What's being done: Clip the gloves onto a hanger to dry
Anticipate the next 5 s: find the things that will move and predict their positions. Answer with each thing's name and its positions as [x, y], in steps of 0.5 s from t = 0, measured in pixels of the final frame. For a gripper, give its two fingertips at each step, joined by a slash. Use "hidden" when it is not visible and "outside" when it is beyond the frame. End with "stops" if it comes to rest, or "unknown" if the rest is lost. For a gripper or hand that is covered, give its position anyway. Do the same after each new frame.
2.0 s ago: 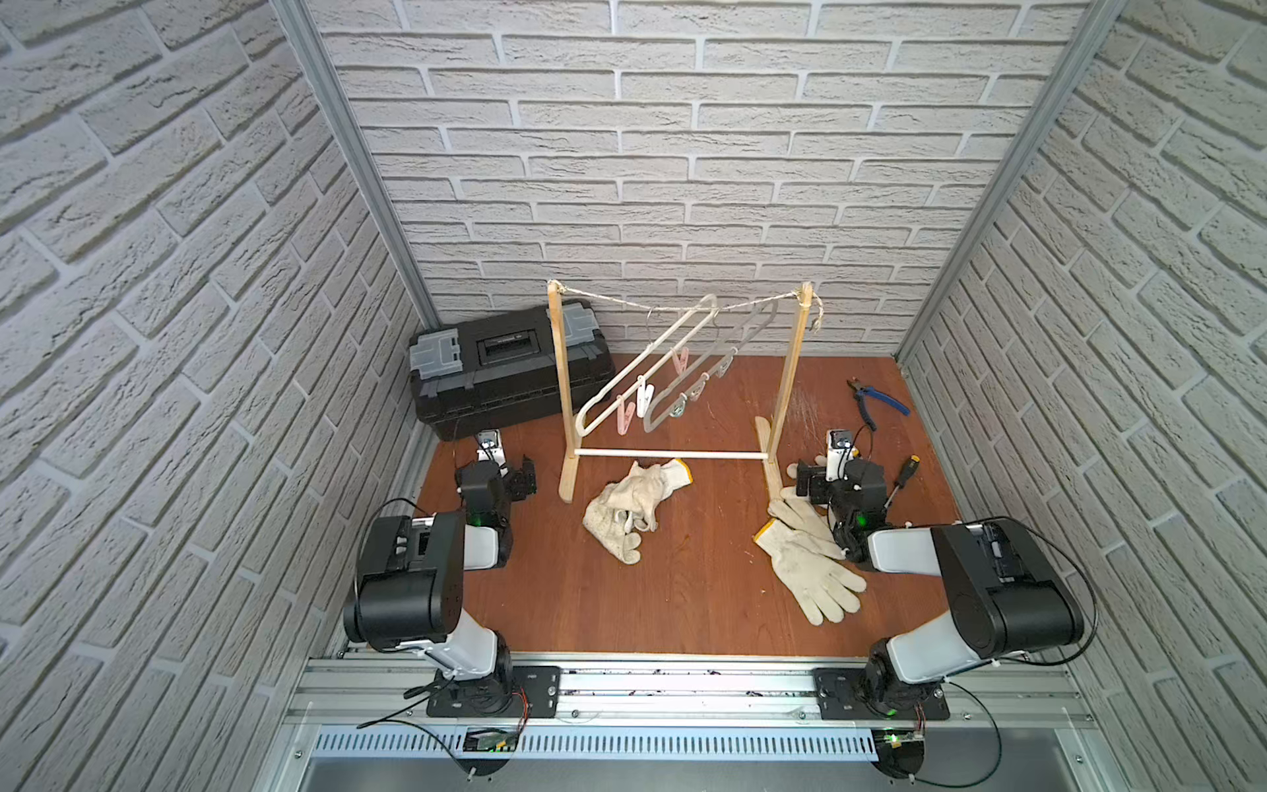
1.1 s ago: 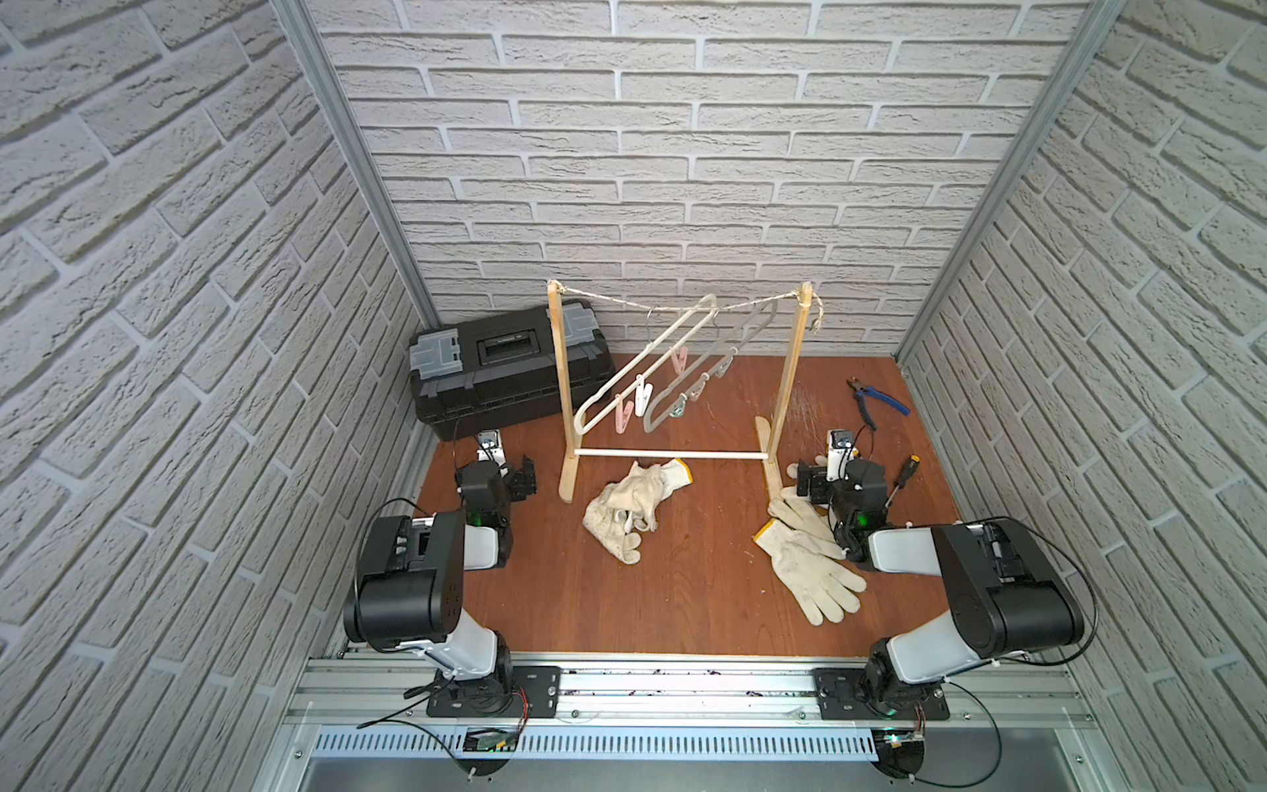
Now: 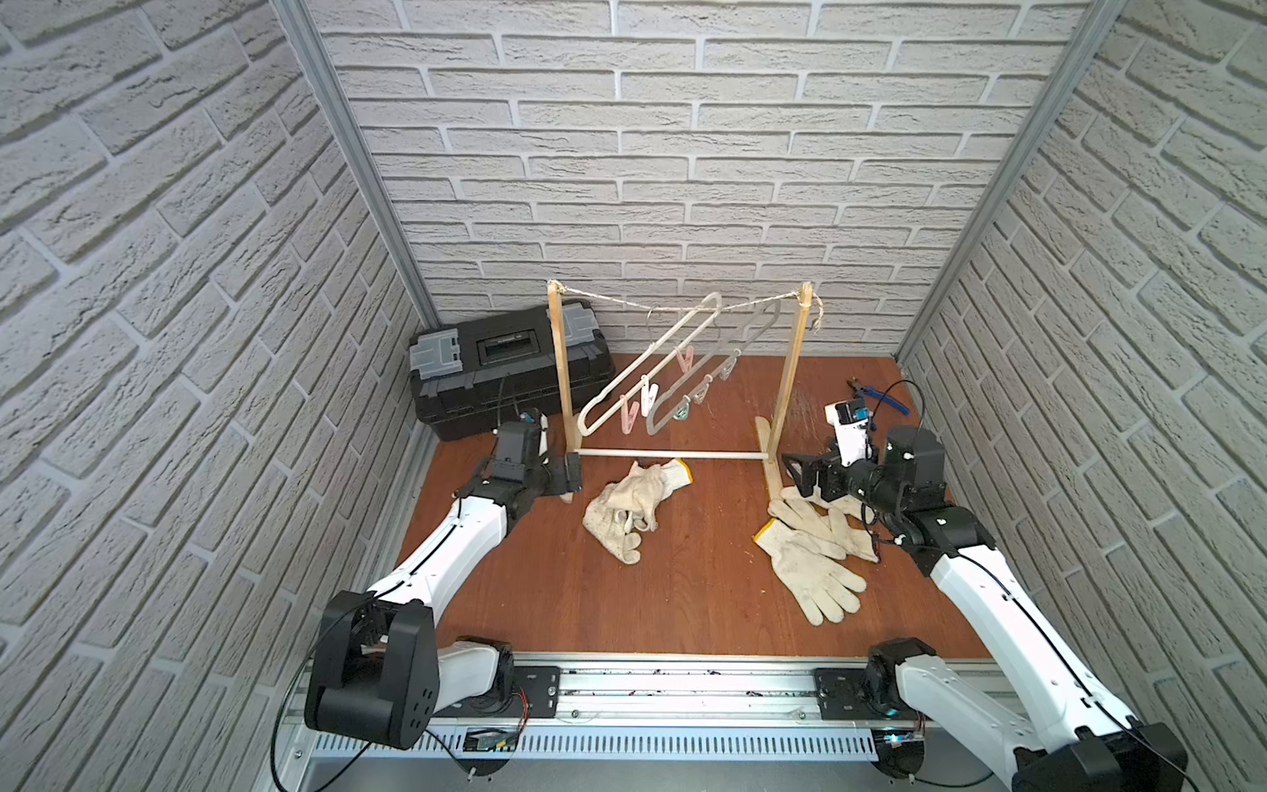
beige work glove: [637, 495] [645, 495] [653, 499] [660, 513] [667, 527] [666, 538] [666, 545] [670, 536] [674, 526] [684, 528] [679, 537]
grey hanger with clips: [713, 368] [709, 368] [711, 368] [710, 370] [709, 372] [710, 378] [712, 382] [721, 382] [729, 382] stops
robot's left gripper: [533, 471]/[579, 467] [589, 491]/[627, 490] [620, 489]/[641, 492] [634, 491]/[638, 492] [651, 511]/[654, 514] [655, 525]/[657, 528] [656, 528]/[659, 531] [655, 530]/[657, 533] [645, 526]/[654, 534] [640, 485]/[663, 501] [666, 478]/[680, 497]
robot's right gripper: [783, 458]/[824, 444] [749, 516]/[782, 492] [746, 519]/[779, 495] [742, 519]/[774, 498] [698, 526]/[723, 509] [672, 516]/[695, 516] [664, 507]/[674, 511] [665, 504]/[665, 505] [675, 495]/[675, 494] stops

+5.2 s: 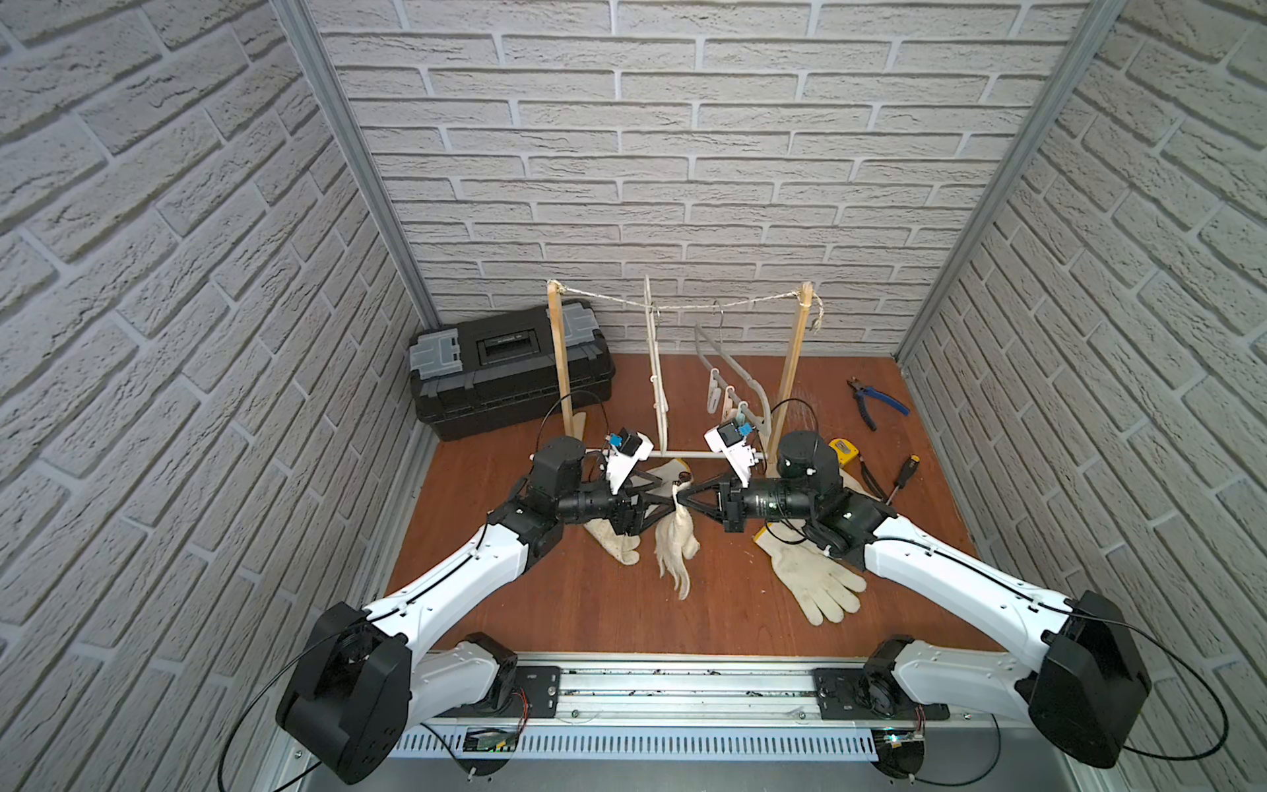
beige work glove: [677, 541] [691, 543] [697, 546] [686, 531] [676, 520] [671, 527] [666, 533] [681, 525] [690, 499] [700, 459] [703, 438]
grey hanger with clips: [732, 386] [732, 394] [726, 396] [724, 391] [721, 385] [716, 379] [710, 373] [710, 376] [708, 369] [718, 369] [727, 371]
robot's left gripper: [660, 483]/[675, 505] [659, 491]/[672, 516] [670, 486]/[677, 507] [672, 503]/[673, 505] [669, 498]/[670, 500] [671, 504]/[672, 506] [668, 506]/[669, 508] [643, 470]/[660, 491] [619, 419]/[650, 445] [612, 398]/[648, 416] [634, 382]/[674, 402]
robot's right gripper: [678, 499]/[678, 499] [685, 506]/[685, 505] [690, 514]/[690, 514] [696, 512]/[696, 511] [697, 518]/[707, 495] [689, 508]/[701, 483] [683, 503]/[685, 499] [686, 502]/[686, 501] [713, 463]/[714, 463] [727, 417]/[729, 418] [693, 399]/[694, 399]

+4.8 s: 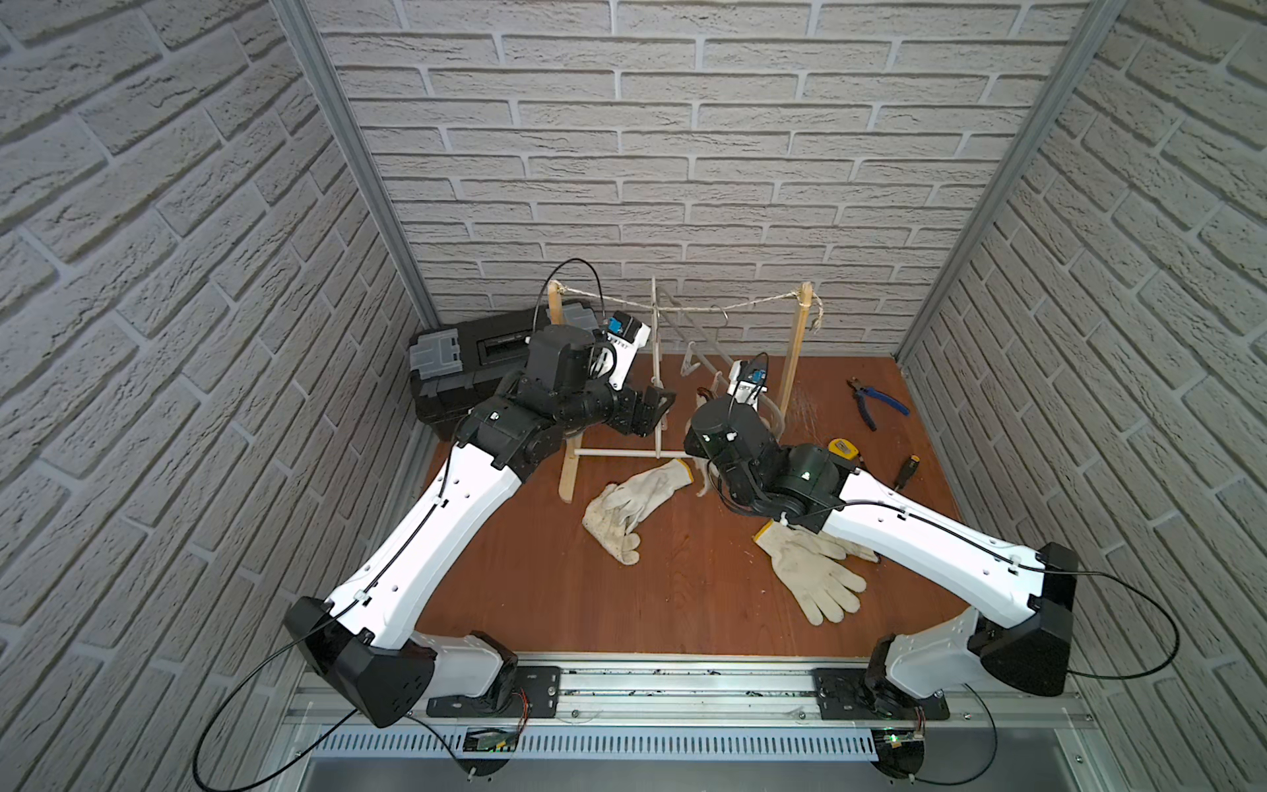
beige work glove: [709, 449] [694, 421] [685, 404] hidden [736, 398] [724, 399] [683, 406] [685, 390] [669, 376] [624, 372] [615, 389]
grey hanger with clips: [729, 374] [725, 367] [727, 363] [740, 365] [755, 366] [759, 367] [762, 372] [752, 370] [746, 362] stops
robot's left gripper: [632, 377]/[672, 397] [623, 391]/[662, 412] [610, 397]/[636, 410] [609, 401]/[620, 406] [605, 407]/[609, 409] [604, 410]/[609, 412] [608, 417]/[617, 420] [613, 417]/[634, 424] [593, 408]/[622, 414] [574, 402]/[605, 408] [571, 385]/[603, 395]
robot's right gripper: [707, 409]/[709, 409] [687, 377]/[689, 378] [687, 350]/[689, 351] [714, 341]/[716, 341] [761, 339]/[762, 340] [715, 353]/[716, 353] [678, 367]/[680, 367] [677, 339]/[678, 339] [666, 333]/[668, 333] [632, 341]/[633, 341] [616, 356]/[617, 356]

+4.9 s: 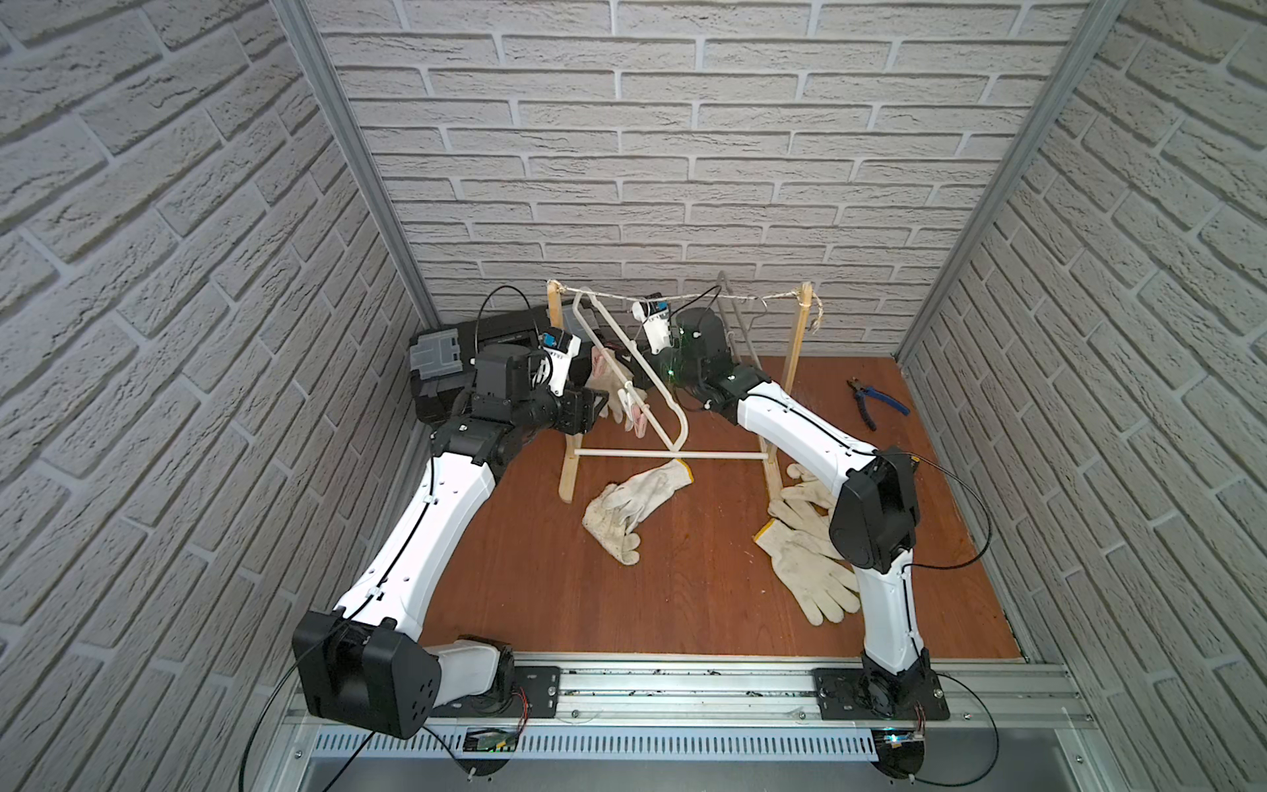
beige work glove: [616, 386] [614, 403] [612, 409] [615, 411] [618, 414] [632, 434] [636, 460] [631, 461] [633, 459] stops
cream hanger with clips: [631, 370] [633, 374] [645, 380] [645, 380] [639, 380] [644, 383] [647, 388] stops
robot's left gripper: [573, 386]/[605, 396] [564, 381]/[594, 393] [573, 372]/[601, 384] [592, 377]/[610, 385] [602, 379]/[610, 383] [610, 383]/[615, 387] [622, 391]/[626, 396] [626, 395]/[630, 400] stops
robot's right gripper: [619, 352]/[620, 352] [614, 367]/[615, 367] [618, 369]/[619, 369] [619, 375]/[620, 374] [622, 378]/[623, 378] [638, 404]/[639, 403] [635, 428]/[635, 427] [630, 428]/[630, 428] [632, 425]/[633, 424] [635, 416]/[636, 415] [635, 414]/[636, 412]

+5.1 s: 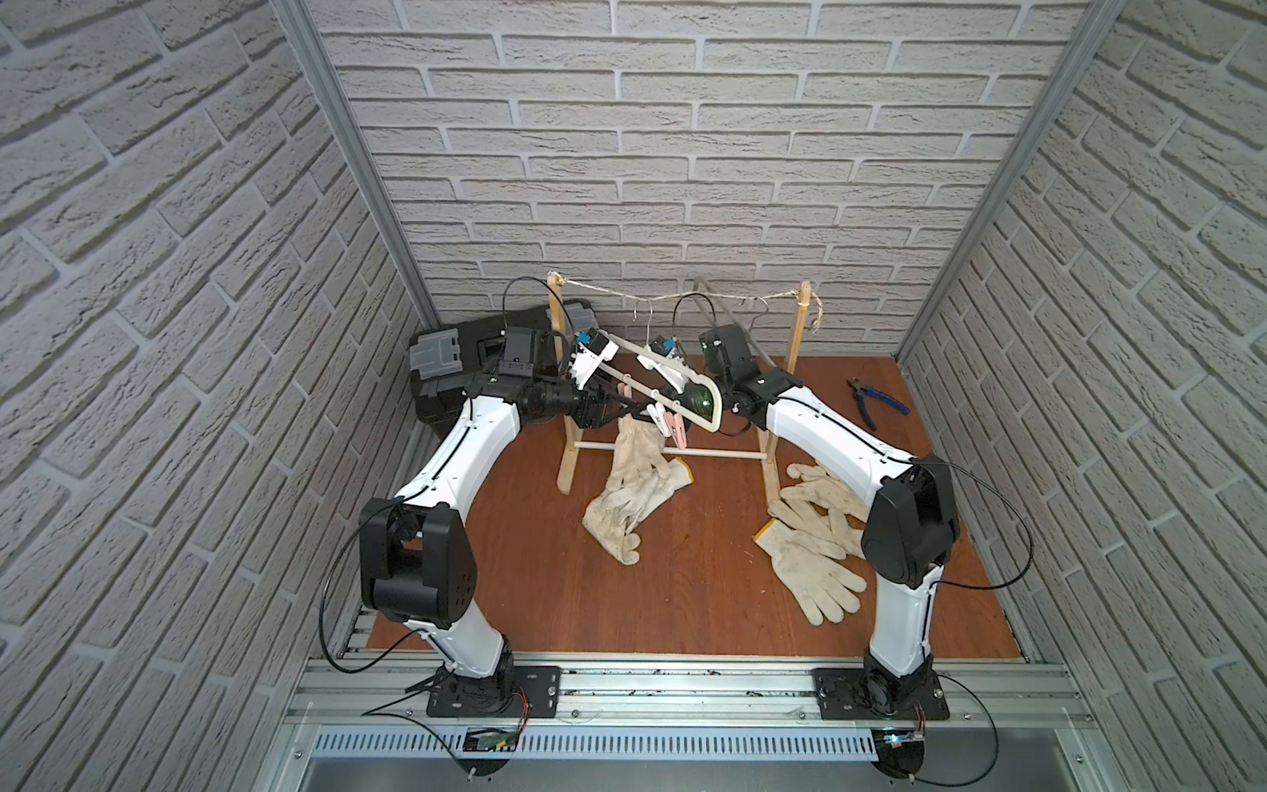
beige work glove: [637, 451] [657, 436] [667, 408] [664, 408] [659, 401] [655, 402] stops
cream hanger with clips: [659, 384] [636, 378] stops
robot's left gripper: [623, 395]/[635, 407] [598, 397]/[622, 413] [595, 448]/[622, 462] [601, 472]/[629, 484] [615, 473]/[640, 483] [640, 480]/[641, 480] [642, 463]/[643, 464] [648, 463]/[649, 464] [653, 452]/[654, 452] [653, 446]/[654, 446] [652, 438]/[653, 439]
robot's right gripper: [635, 414]/[638, 409] [643, 412]/[657, 396] [662, 410]/[687, 389] [684, 419]/[713, 400] [704, 441]/[734, 423] [705, 445]/[734, 428] [700, 466]/[728, 456] [676, 476]/[701, 476] [670, 459]/[688, 465] [668, 437]/[675, 446] [661, 431]/[665, 446]

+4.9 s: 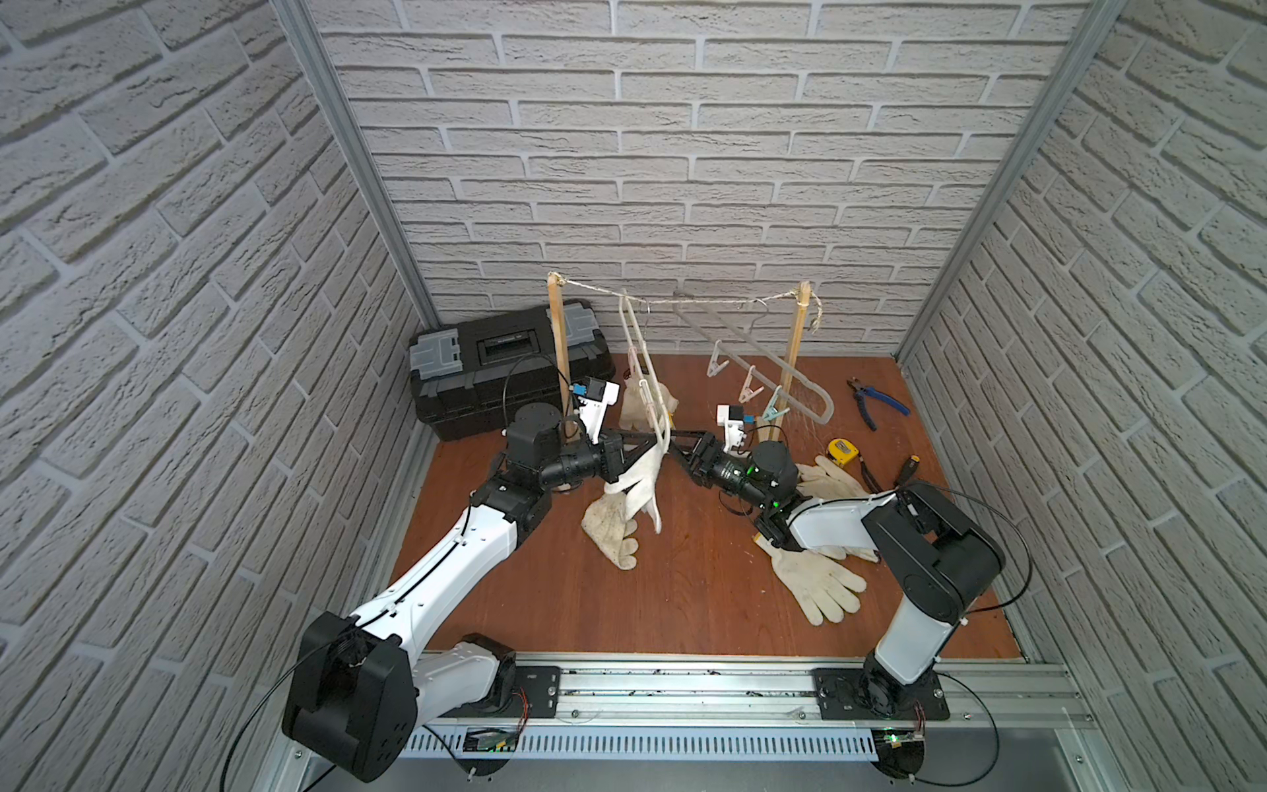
white glove with yellow cuff: [641, 475] [641, 466] [647, 463] [653, 467] [658, 496] [665, 506] [647, 499] [631, 512] [627, 526] [631, 522] [651, 512]
robot's left gripper: [653, 438]/[654, 439] [649, 436]/[650, 437] [640, 443]/[641, 443] [636, 442]/[650, 448] [637, 454]/[654, 464] [647, 460]/[660, 469] [652, 470]/[653, 471] [637, 491]/[638, 493] [631, 499]/[631, 500] [633, 496]/[634, 498] [625, 469]/[631, 482]
robot's right gripper: [663, 434]/[669, 448] [658, 418]/[657, 431] [658, 424]/[659, 426] [649, 437]/[651, 437] [659, 468]/[662, 467] [656, 479]/[659, 478] [654, 489]/[667, 481] [658, 500]/[674, 478] [646, 506]/[654, 477] [648, 497]/[649, 492] [667, 496]/[667, 495]

